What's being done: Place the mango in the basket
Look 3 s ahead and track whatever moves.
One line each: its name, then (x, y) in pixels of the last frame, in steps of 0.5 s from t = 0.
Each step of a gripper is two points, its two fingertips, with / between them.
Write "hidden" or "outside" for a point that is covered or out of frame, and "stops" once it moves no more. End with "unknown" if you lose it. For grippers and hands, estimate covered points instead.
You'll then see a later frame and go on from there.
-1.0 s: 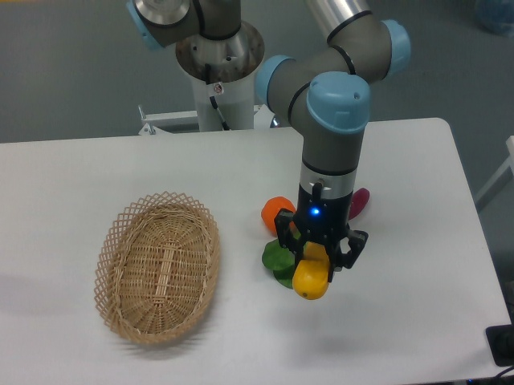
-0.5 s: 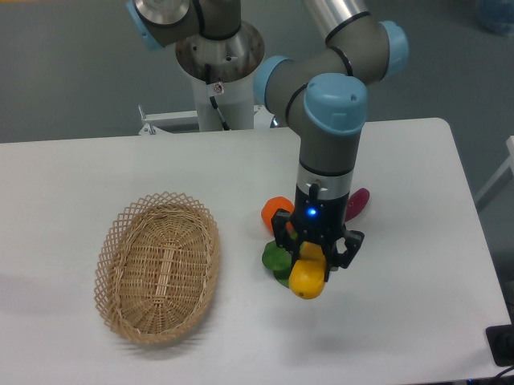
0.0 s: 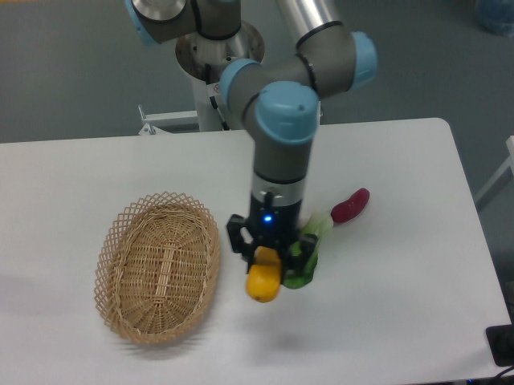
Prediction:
yellow mango: (265, 271) (200, 266) (163, 258) (155, 259) stops
gripper: (280, 279)/(259, 273) (204, 274)/(185, 269) (173, 268)/(156, 261) (160, 266)/(143, 259) (175, 268)/(136, 250) (206, 282)/(162, 266) (268, 265)/(222, 247)

